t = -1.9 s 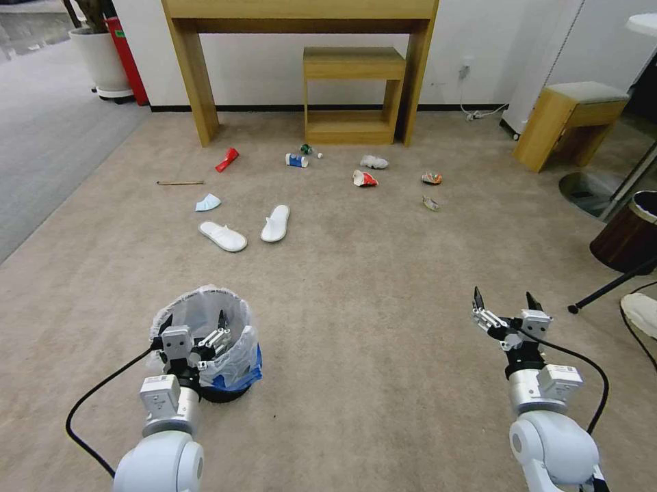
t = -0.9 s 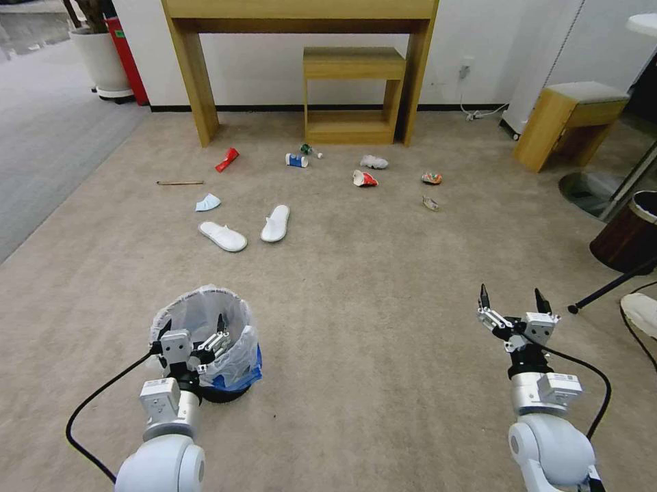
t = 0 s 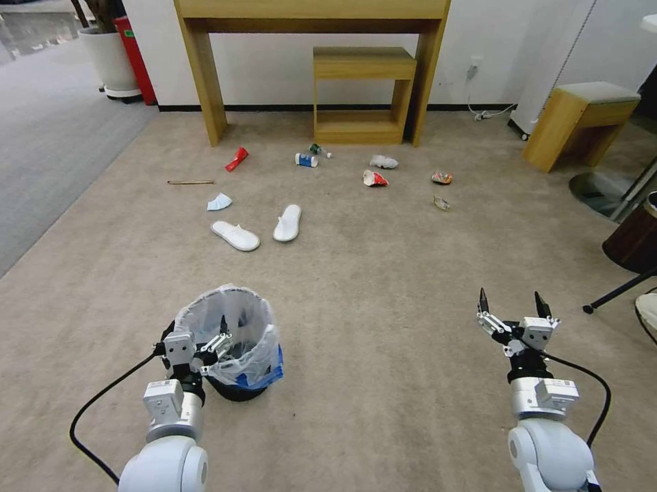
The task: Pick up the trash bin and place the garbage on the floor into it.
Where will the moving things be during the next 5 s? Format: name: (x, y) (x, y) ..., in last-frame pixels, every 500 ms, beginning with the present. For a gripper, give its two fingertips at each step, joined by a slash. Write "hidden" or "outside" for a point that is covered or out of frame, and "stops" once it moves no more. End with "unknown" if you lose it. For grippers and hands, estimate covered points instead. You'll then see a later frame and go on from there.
black trash bin with plastic liner: (228, 342) (261, 341) (284, 341) (289, 343) (288, 354) (287, 370) (286, 383) (285, 394) stops
robot's left gripper: (175, 326)/(226, 320) (177, 327)/(227, 321) (175, 328)/(225, 321) (176, 328)/(226, 321) (176, 329)/(226, 321) (177, 329)/(227, 322) (176, 329)/(227, 322) (174, 330)/(225, 323) (203, 338)/(251, 330) (212, 361)/(257, 355) (222, 384)/(265, 376)
robot's right gripper: (536, 294)/(483, 291) (535, 294)/(482, 291) (534, 295)/(481, 291) (536, 294)/(483, 291) (536, 294)/(483, 291) (536, 294)/(483, 290) (537, 295)/(484, 291) (541, 296)/(487, 291) (550, 299)/(496, 293) stops

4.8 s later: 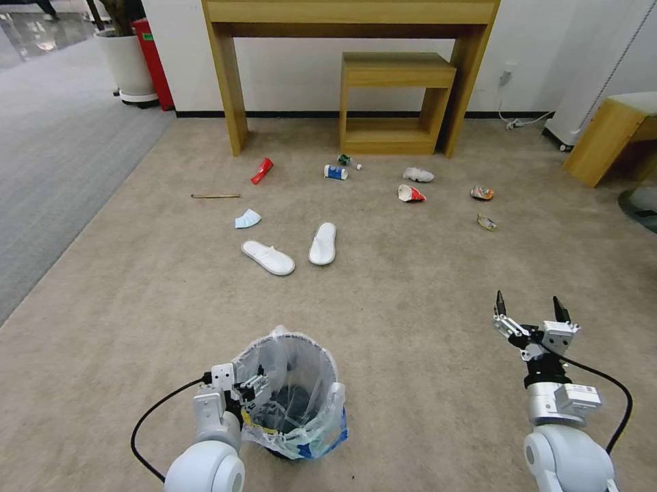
robot's left gripper: (219, 378)/(263, 370) (220, 389)/(264, 380) (221, 392)/(264, 382) (225, 394)/(269, 385) (209, 382)/(256, 372) (208, 385)/(255, 375) (207, 395)/(253, 385) (210, 400)/(255, 389) (217, 402)/(254, 394) (231, 399)/(242, 396) (239, 400)/(240, 399)
robot's right gripper: (555, 299)/(500, 294) (552, 298)/(498, 292) (544, 298)/(492, 292) (543, 295)/(490, 289) (537, 295)/(485, 290) (538, 295)/(486, 290) (540, 295)/(487, 289) stops

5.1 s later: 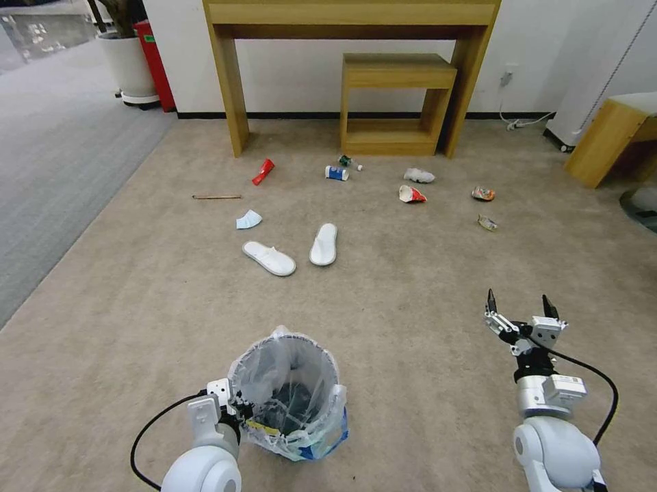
black trash bin with plastic liner: (288, 395) (288, 395) (278, 397) (269, 384) (260, 370) (251, 363) (245, 376) (240, 387) stops
robot's left gripper: (240, 400)/(241, 400) (239, 400)/(239, 400) (228, 394)/(229, 394) (215, 379)/(216, 379) (202, 364)/(202, 364) (200, 365)/(201, 365) (193, 382)/(193, 382) stops
robot's right gripper: (544, 298)/(491, 292) (544, 301)/(491, 295) (544, 304)/(492, 298) (544, 308)/(492, 302) (540, 311)/(489, 305) (539, 314)/(487, 308) (536, 317)/(485, 312) (536, 317)/(485, 312) (531, 314)/(482, 309) stops

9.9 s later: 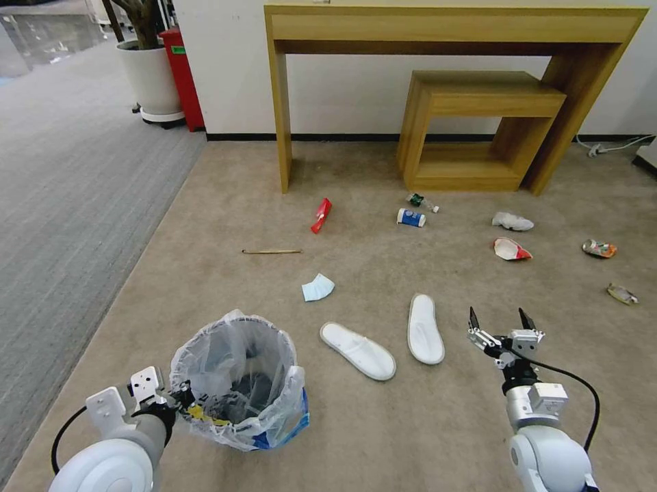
black trash bin with plastic liner: (239, 381) (240, 382) (241, 382) (243, 385) (245, 386) (246, 387) (247, 388) (248, 390) stops
robot's left gripper: (189, 384)/(189, 384) (189, 386)/(189, 385) (189, 386)/(190, 386) (192, 388)/(192, 387) (194, 388)/(195, 388) (196, 389)/(196, 389) (197, 391)/(197, 390) (198, 392)/(198, 392) (199, 394)/(199, 394) stops
robot's right gripper: (520, 311)/(472, 309) (518, 311)/(470, 310) (517, 308)/(468, 308) (478, 312)/(438, 320) (452, 335)/(423, 363) (436, 372)/(412, 406) (431, 388)/(409, 426) (422, 387)/(399, 423) (412, 381)/(388, 415) (403, 392)/(380, 424) (404, 397)/(381, 425)

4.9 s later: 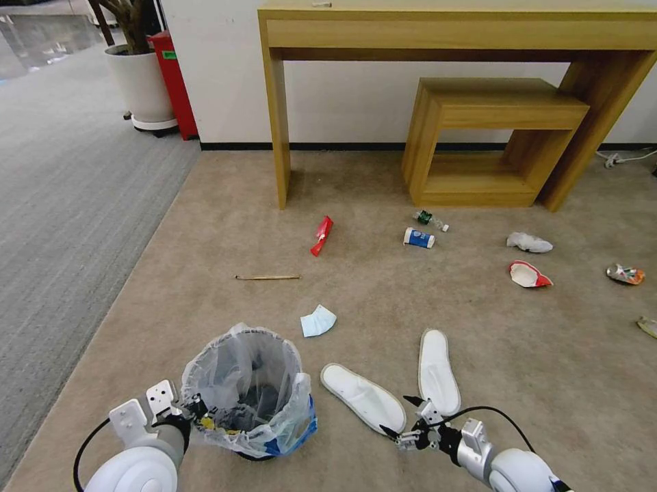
robot's right gripper: (404, 398)/(381, 426) (398, 388)/(375, 414) (393, 388)/(371, 413) (385, 398)/(364, 423) (379, 402)/(359, 429) (384, 397)/(364, 422) (390, 387)/(369, 411) (386, 391)/(365, 415) (385, 391)/(365, 414) (381, 392)/(362, 412) (378, 393)/(367, 405)

